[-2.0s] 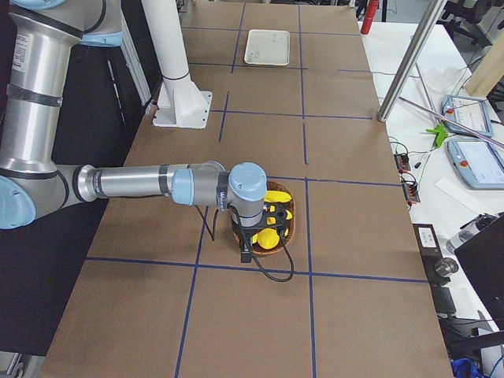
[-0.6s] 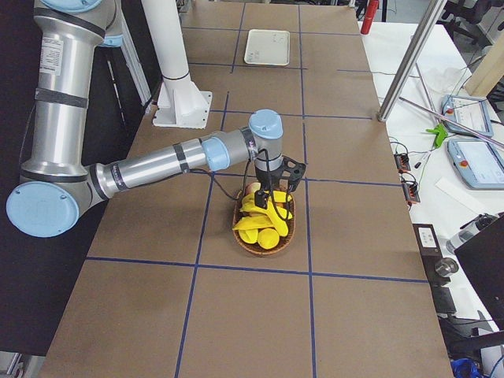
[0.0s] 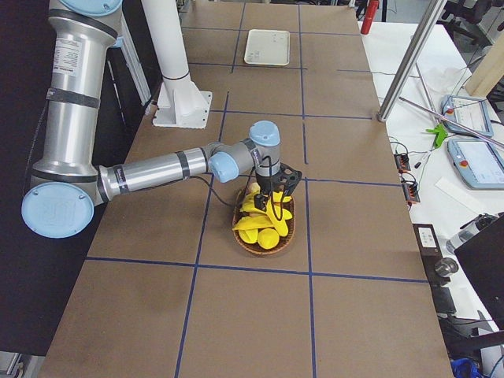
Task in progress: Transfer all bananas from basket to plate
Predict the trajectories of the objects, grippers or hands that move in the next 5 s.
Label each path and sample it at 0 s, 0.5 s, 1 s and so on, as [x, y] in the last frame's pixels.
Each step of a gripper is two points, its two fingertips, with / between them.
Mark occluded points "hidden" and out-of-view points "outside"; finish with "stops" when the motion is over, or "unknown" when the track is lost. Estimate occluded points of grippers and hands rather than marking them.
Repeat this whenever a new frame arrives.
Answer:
yellow banana: [276, 218] [276, 218] [276, 218] [279, 211] [283, 189] [288, 159] [290, 135] [290, 118] [290, 101] [287, 89] [284, 77]
robot's left gripper: outside/[273, 2] outside/[273, 2] outside/[272, 2] outside/[272, 2] outside/[274, 2] outside/[289, 1] [294, 8]/[293, 13] [286, 23]/[287, 25] [277, 35]/[285, 35] [274, 53]/[285, 54] [281, 63]/[295, 63]
robot's right gripper: [276, 193]/[265, 210] [270, 200]/[260, 215] [267, 203]/[260, 215] [268, 199]/[263, 207] [275, 180]/[273, 188] [281, 153]/[280, 162] [281, 125]/[280, 133] [280, 110]/[279, 119] [278, 93]/[277, 101] [275, 77]/[275, 86] [272, 68]/[272, 76]

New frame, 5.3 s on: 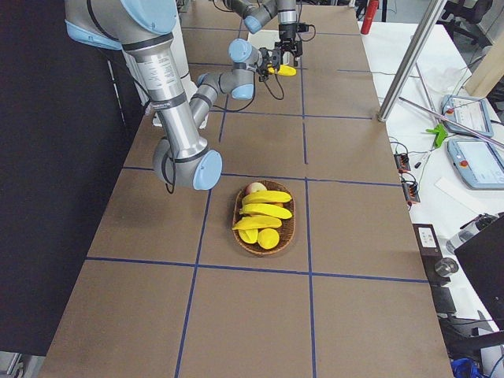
yellow banana: [282, 70] [282, 69] [281, 68] [282, 68] [283, 67] [280, 60] [275, 48] [272, 37] stops
robot's left gripper: [281, 67]/[295, 67] [279, 71]/[291, 72] [281, 75]/[286, 75] [282, 75]/[287, 75] [283, 74]/[288, 74] [286, 67]/[290, 68] [278, 54]/[282, 56] [276, 39]/[278, 42] [278, 34]/[280, 36] [277, 34]/[280, 37] [278, 27]/[283, 31]
robot's right gripper: [270, 65]/[270, 73] [270, 63]/[270, 71] [269, 63]/[269, 71] [268, 62]/[267, 78] [271, 65]/[269, 85] [280, 86]/[277, 104] [279, 121]/[280, 138] [278, 161]/[284, 180] [273, 180]/[281, 201] stops

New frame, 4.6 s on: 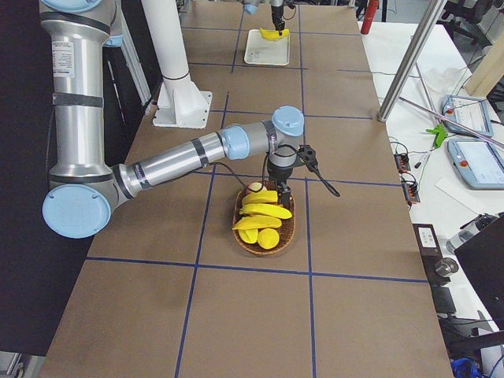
golden yellow banana: [257, 224] [257, 224] [257, 224] [257, 224] [258, 224] [259, 224] [259, 224] [266, 214] [277, 198] [288, 182] [293, 160]
robot's left gripper: [277, 34]/[280, 36] [279, 26]/[284, 29] [282, 24]/[287, 26] [282, 24]/[287, 26] [282, 24]/[287, 27] [282, 25]/[287, 27] [282, 25]/[287, 27] [281, 26]/[286, 28] [282, 26]/[286, 29] [286, 27]/[288, 28] [292, 33]/[293, 33]
robot's right gripper: [272, 181]/[280, 203] [273, 182]/[279, 203] [263, 197]/[269, 219] [253, 205]/[259, 227] [247, 215]/[253, 235] [248, 221]/[252, 234] [249, 222]/[252, 230] [252, 221]/[255, 229] [263, 212]/[266, 220] [278, 190]/[281, 199] [285, 157]/[288, 165]

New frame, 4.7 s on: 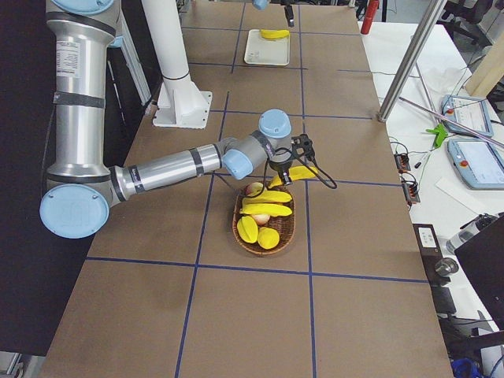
golden yellow banana: [293, 175] [292, 145] [292, 116] [291, 86] [287, 79] [284, 75] [282, 74] [279, 73] [279, 73] [280, 70] [280, 60]
robot's left gripper: [290, 28]/[292, 29] [292, 38]/[294, 37] [289, 45]/[296, 40] [286, 56]/[297, 51] [279, 71]/[291, 68] [279, 77]/[290, 74] [278, 81]/[289, 78] [281, 82]/[286, 81] [283, 81]/[287, 80] [284, 80]/[288, 79] [290, 69]/[294, 68]
robot's right gripper: [282, 175]/[285, 183] [284, 140]/[286, 149] [280, 110]/[281, 118] [277, 85]/[278, 93] [274, 76]/[274, 84] [268, 74]/[268, 81] [265, 71]/[265, 79] [264, 72]/[264, 79] [263, 70]/[264, 81] [265, 65]/[265, 84] [273, 84]/[273, 103]

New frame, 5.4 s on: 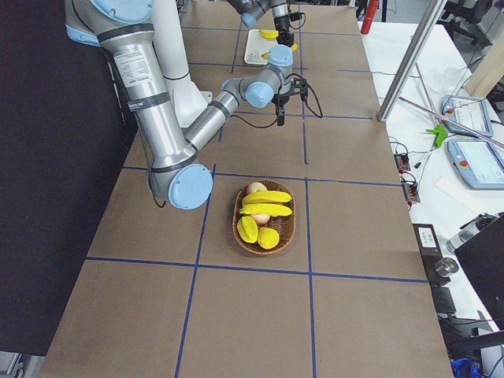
golden yellow banana: [280, 51] [274, 44] stops
robot's left gripper: [286, 55]/[289, 55] [278, 46]/[280, 48] [277, 42]/[279, 44] [279, 38]/[282, 40] [281, 27]/[286, 32] [288, 25]/[294, 28] stops
robot's right gripper: [279, 111]/[281, 128] [280, 145]/[286, 162] [278, 154]/[286, 172] [278, 154]/[286, 172] [277, 155]/[285, 172] [267, 169]/[275, 187] [254, 193]/[260, 213] [255, 201]/[257, 219] [256, 202]/[258, 219] [254, 203]/[256, 220] [253, 206]/[255, 219]

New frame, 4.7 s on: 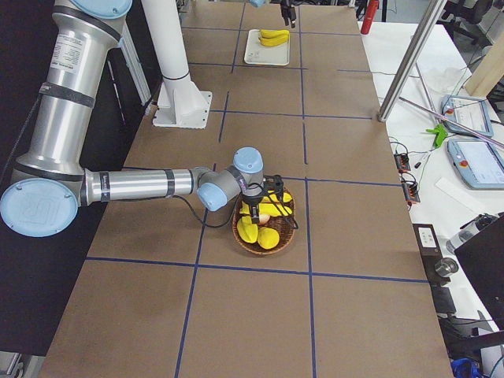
long yellow banana: [266, 209] [271, 209] [276, 209] [283, 192] [293, 158] [293, 130] [291, 108] [289, 89] [287, 85] [285, 80] [283, 76]
robot's left gripper: [287, 27]/[293, 29] [287, 27]/[293, 29] [287, 27]/[293, 29] [288, 27]/[293, 29] [292, 30]/[297, 31] [291, 45]/[296, 43] [285, 55]/[292, 52] [279, 69]/[288, 64] [277, 80]/[287, 76] [279, 83]/[287, 81] [281, 84]/[286, 82]
robot's right gripper: [253, 204]/[255, 220] [254, 207]/[256, 217] [259, 208]/[260, 215] [273, 191]/[275, 200] [283, 160]/[284, 168] [282, 125]/[284, 132] [277, 101]/[279, 108] [276, 88]/[277, 95] [272, 78]/[273, 85] [269, 76]/[271, 83] [268, 76]/[269, 83]

